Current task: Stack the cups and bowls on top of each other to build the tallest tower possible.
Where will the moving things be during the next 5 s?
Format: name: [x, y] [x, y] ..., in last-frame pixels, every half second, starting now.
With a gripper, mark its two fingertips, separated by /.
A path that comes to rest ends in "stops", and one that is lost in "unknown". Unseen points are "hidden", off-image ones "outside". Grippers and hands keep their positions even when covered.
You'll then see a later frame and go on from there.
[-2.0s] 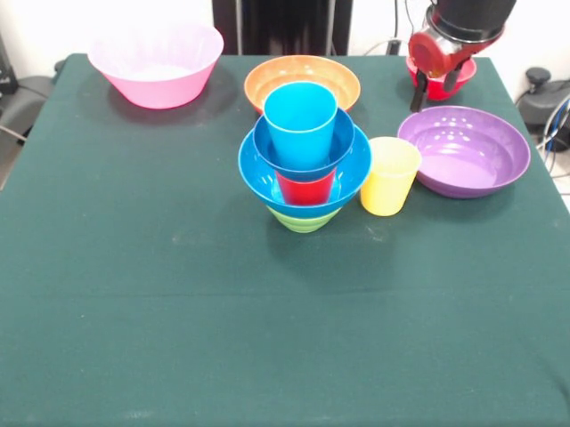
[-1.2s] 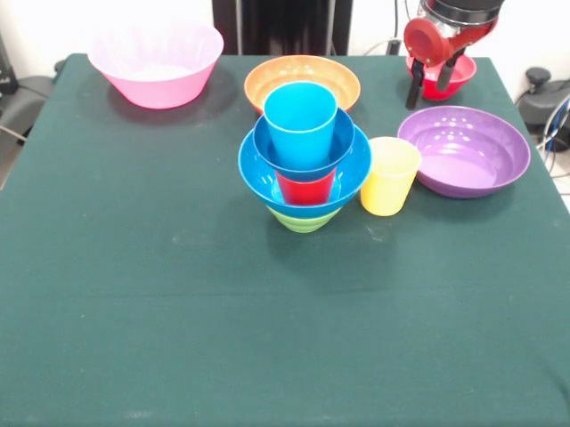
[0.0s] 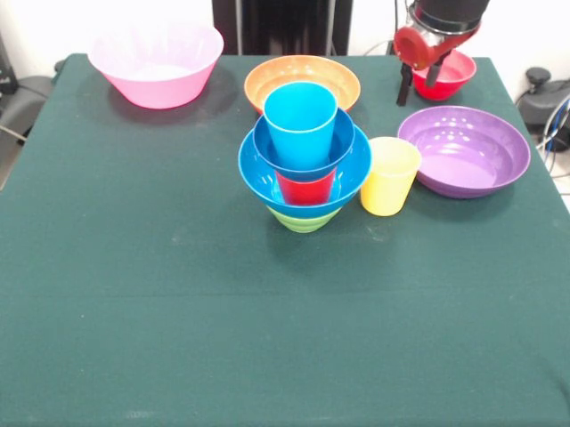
gripper: [432, 87]/[411, 101] [428, 96]/[409, 110] [428, 87]/[408, 102] [420, 76]/[402, 90] [407, 94]/[392, 108] [400, 83]/[386, 97] [398, 60]/[386, 74] [407, 62]/[395, 75] [407, 66]/[394, 79] [408, 64]/[396, 77] [414, 61]/[401, 73]

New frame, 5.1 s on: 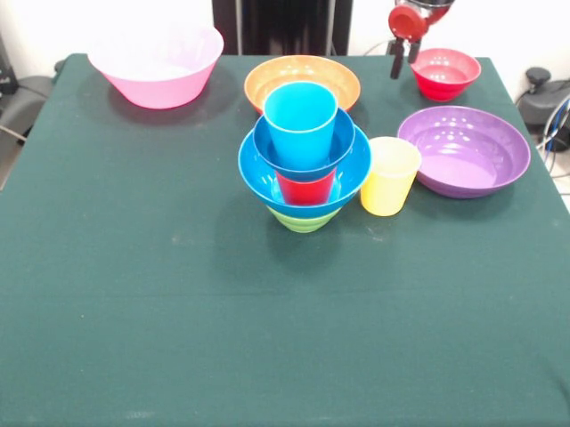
gripper: [414, 61]/[401, 73] [411, 62]/[398, 74] [410, 63]/[398, 75] [413, 65]/[401, 77] [417, 66]/[405, 78] [422, 64]/[410, 76] [435, 57]/[422, 68] [437, 57]/[425, 68] [432, 58]/[421, 70] [430, 61]/[419, 73] [432, 67]/[420, 79]

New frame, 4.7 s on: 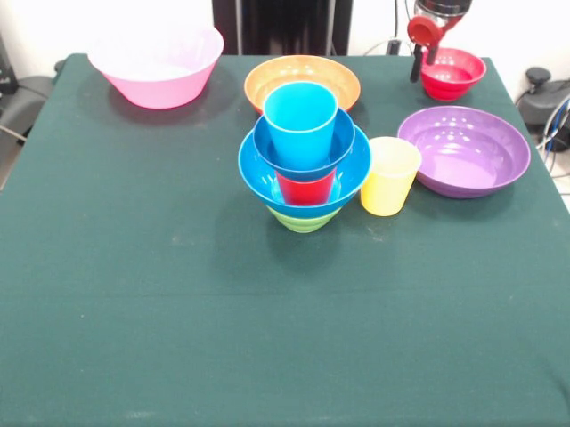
small red bowl: [450, 74] [450, 71] [444, 62] [441, 57] [447, 64] [441, 45] [428, 19] [394, 2] [389, 0] [387, 0] [370, 0]
gripper: [432, 63]/[421, 76] [432, 68]/[420, 80] [431, 70]/[420, 80] [429, 74]/[428, 75] [432, 72]/[431, 73] [423, 50]/[423, 50] [411, 25]/[411, 25] outside outside outside outside

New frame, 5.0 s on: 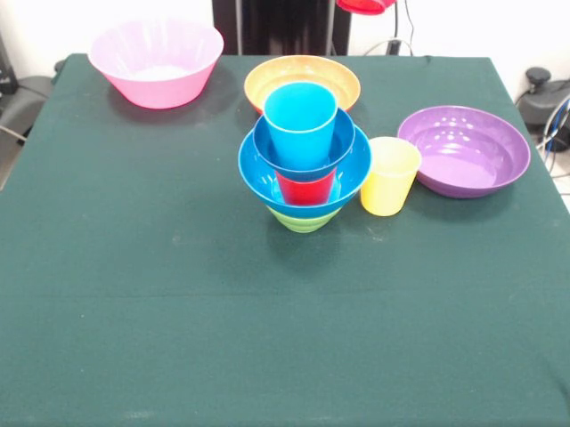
small red bowl: [368, 0] [371, 1] [372, 8] [364, 14] [338, 20] [315, 16] [300, 18] [290, 11] hidden hidden [279, 0]
gripper: outside outside outside [333, 15]/[333, 15] [303, 27]/[303, 27] [275, 22]/[275, 22] [260, 18]/[260, 18] [255, 28]/[255, 28] outside outside outside

